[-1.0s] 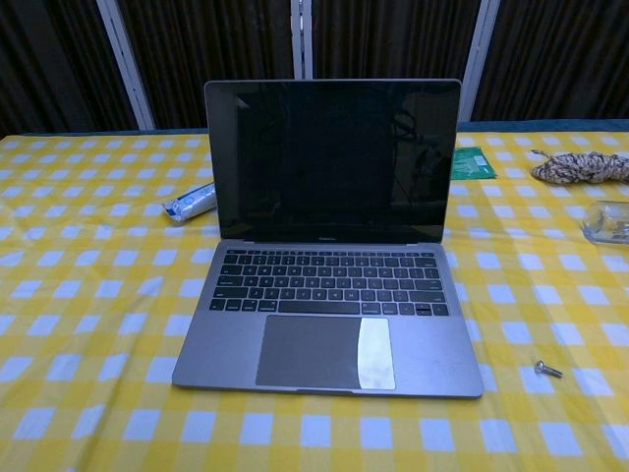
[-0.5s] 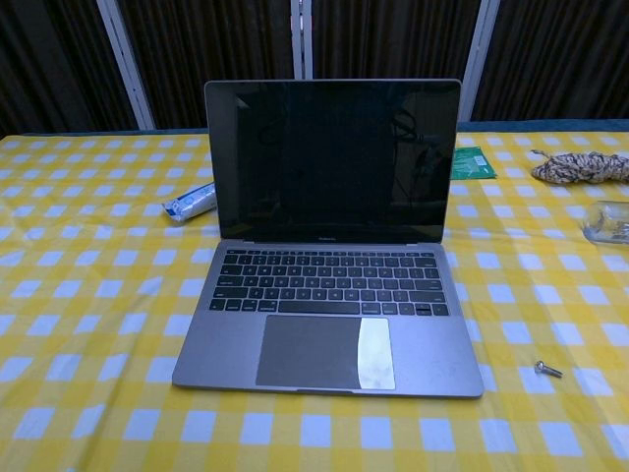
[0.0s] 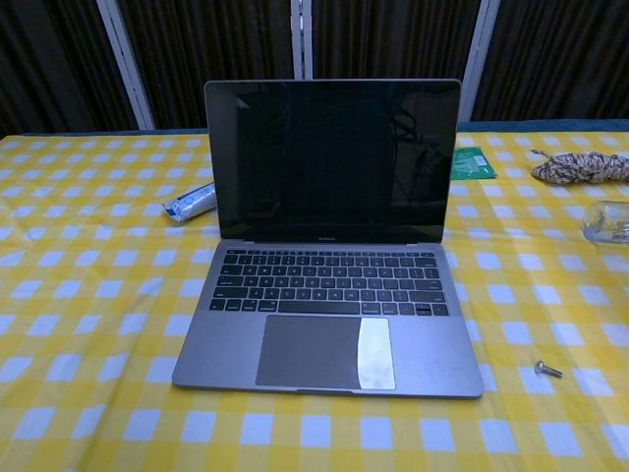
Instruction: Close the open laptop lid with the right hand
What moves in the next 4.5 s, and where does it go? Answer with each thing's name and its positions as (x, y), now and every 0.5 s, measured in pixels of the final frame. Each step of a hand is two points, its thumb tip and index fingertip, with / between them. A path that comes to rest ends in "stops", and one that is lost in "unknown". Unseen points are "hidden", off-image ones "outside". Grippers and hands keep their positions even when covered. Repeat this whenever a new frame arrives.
gray laptop: (329, 241) (329, 241) (329, 241) (329, 241) (326, 241) (319, 264) (319, 308) (319, 319) stops
right robot hand: outside (520, 9)/(452, 22) (433, 44)/(384, 67) (423, 61)/(371, 78) (416, 55)/(360, 75) (406, 82)/(337, 108) (417, 178)/(336, 210) (441, 266)/(366, 288) (463, 292)/(384, 301) (487, 149)/(385, 153)

